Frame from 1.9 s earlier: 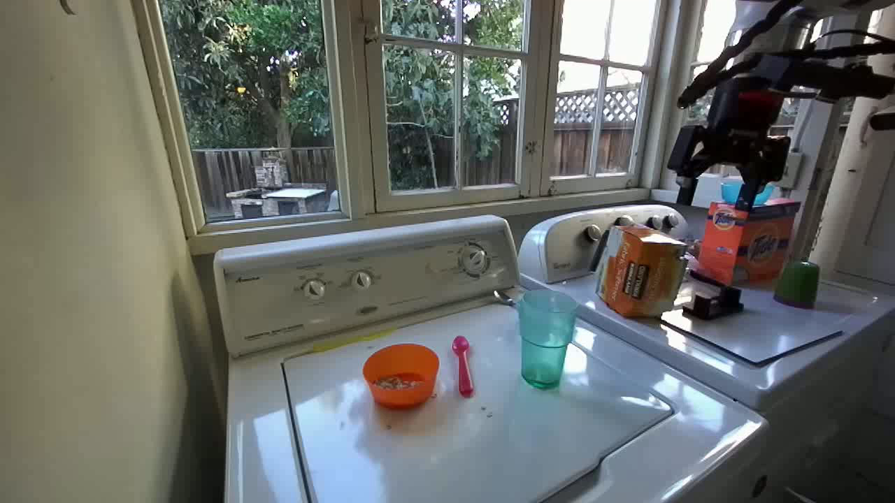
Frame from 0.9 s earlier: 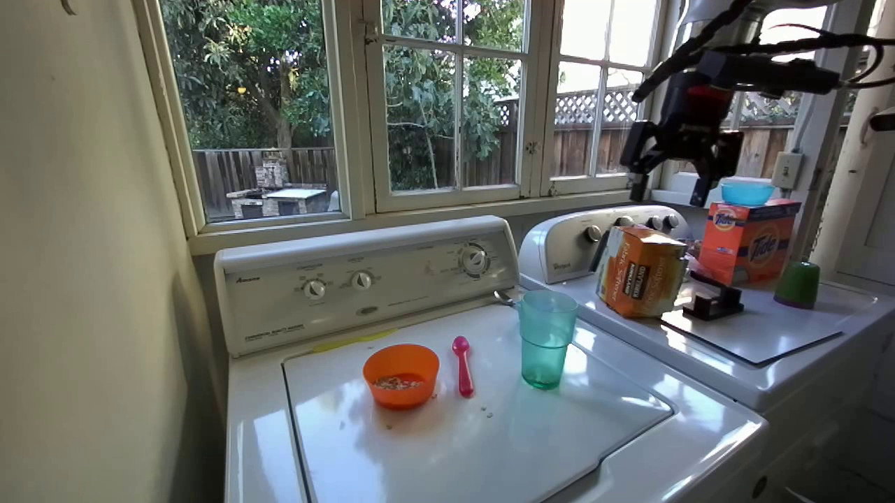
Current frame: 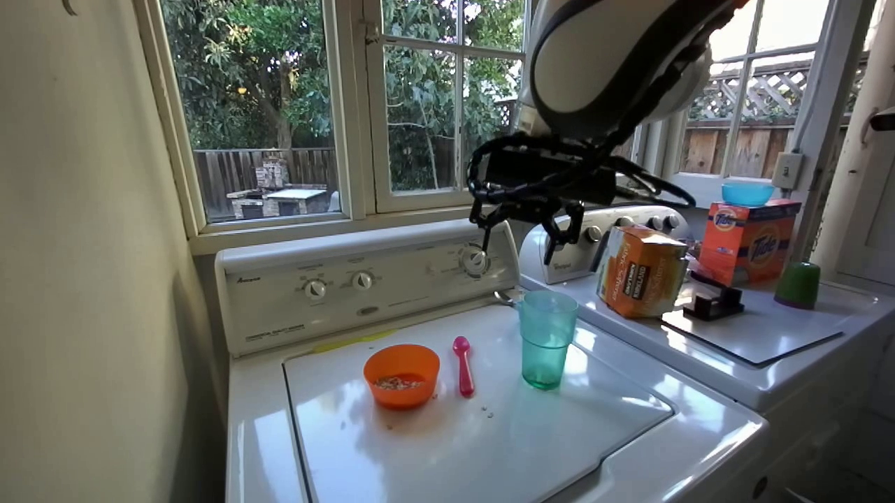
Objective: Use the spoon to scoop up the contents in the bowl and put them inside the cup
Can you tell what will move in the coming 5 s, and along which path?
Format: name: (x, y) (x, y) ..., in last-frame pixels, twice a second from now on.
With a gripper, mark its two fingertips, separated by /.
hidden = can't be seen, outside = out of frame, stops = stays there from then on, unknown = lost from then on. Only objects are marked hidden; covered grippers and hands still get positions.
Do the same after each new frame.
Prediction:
gripper: (544, 260)/(487, 249) (541, 262)/(485, 250) (531, 314)/(471, 306) (514, 347)/(456, 336) (524, 358)/(467, 354) (516, 373)/(458, 371) (506, 369)/(451, 370) (505, 372)/(451, 373) (495, 362)/(443, 364) (483, 370)/(454, 371) (475, 365)/(463, 366)

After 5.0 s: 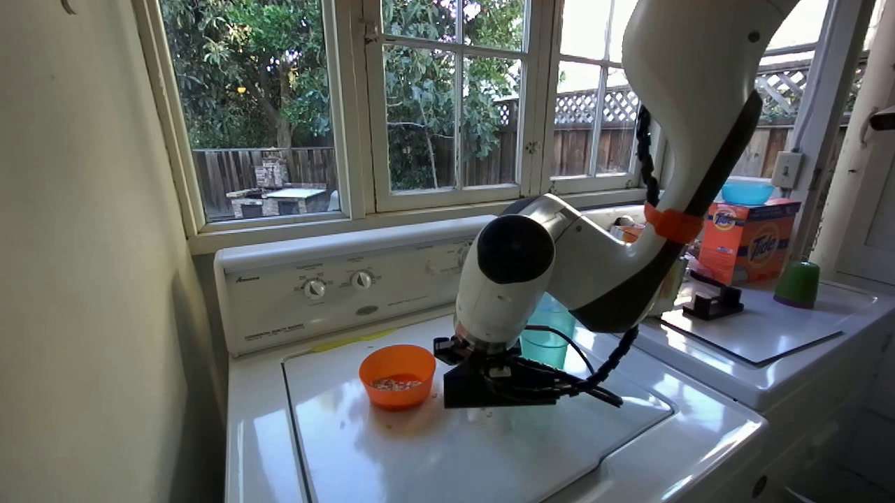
pink plastic spoon: hidden hidden hidden (382, 354) (348, 337) (395, 251) (400, 277) (403, 314) (399, 342) (381, 336) (384, 349)
gripper: (475, 365)/(463, 366) (464, 328)/(452, 330) (444, 315)/(431, 316) (397, 373)/(381, 371) (350, 337)/(331, 329) (407, 248)/(392, 236) (408, 270)/(393, 258) (421, 343)/(406, 333) (411, 346)/(397, 336) (392, 339)/(380, 328) (390, 351)/(380, 339)

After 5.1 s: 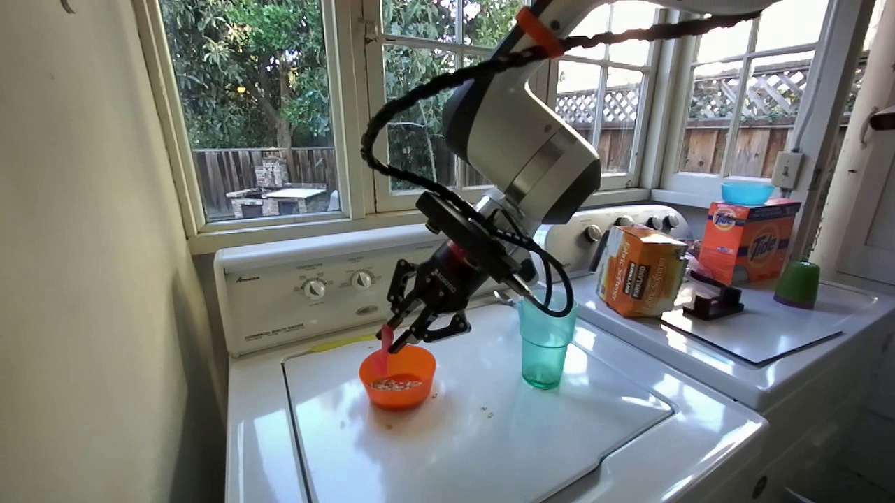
pink plastic spoon: (385, 351) (390, 366) (396, 365) (407, 376) (413, 386) (411, 379) (420, 363) (444, 345) (464, 310) (493, 260) (518, 234)
orange bowl: (397, 377) (397, 377) (397, 377) (415, 367) (418, 366) (421, 366) stops
gripper: (392, 354)/(382, 342) (396, 372)/(387, 361) (399, 366)/(390, 355) (409, 386)/(399, 375) (413, 410)/(402, 401) (407, 398)/(396, 389) (415, 378)/(403, 370) (452, 370)/(439, 365) (455, 328)/(441, 324) (488, 283)/(471, 280) (528, 241)/(512, 234)

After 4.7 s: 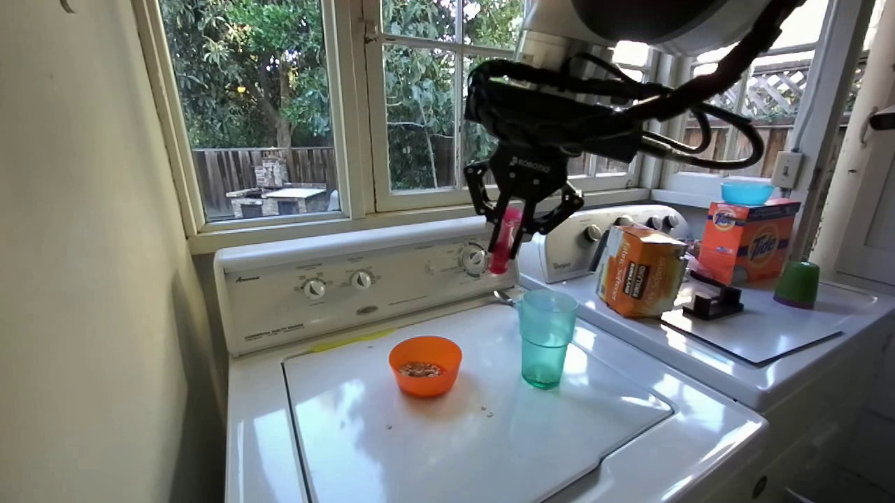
pink plastic spoon: (506, 236) (529, 233) (551, 229) (574, 241) (564, 256) (545, 265) (531, 270) (541, 259) (535, 261) (521, 296) (508, 366)
gripper: (511, 256)/(495, 251) (535, 234)/(520, 226) (555, 240)/(541, 229) (590, 254)/(576, 242) (575, 270)/(562, 257) (547, 276)/(536, 265) (538, 274)/(527, 264) (545, 260)/(535, 251) (547, 257)/(537, 248) (529, 292)/(515, 281) (520, 384)/(501, 374)

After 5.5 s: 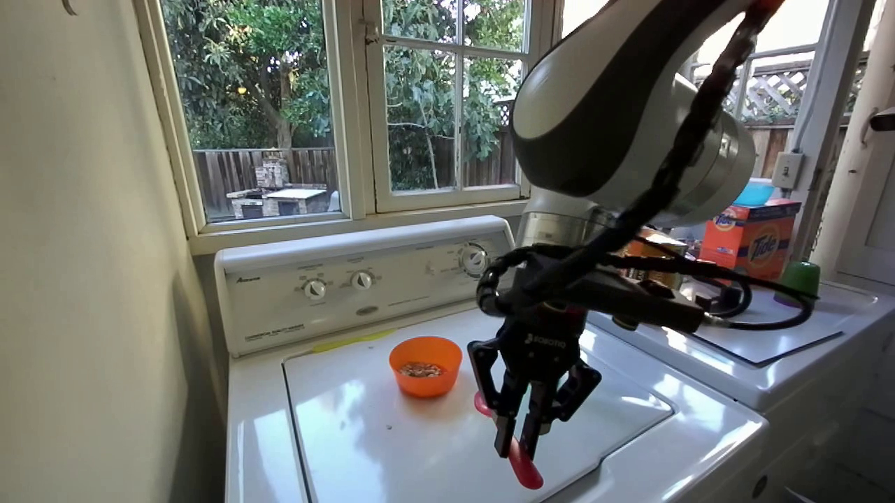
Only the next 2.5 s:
pink plastic spoon: (509, 440) (459, 421) (410, 403) (404, 405) (427, 421) (432, 435)
gripper: (525, 455)/(506, 453) (450, 417)/(434, 417) (403, 394)/(388, 397) (424, 423)/(411, 430) (439, 433)/(428, 441) (449, 436)/(432, 448)

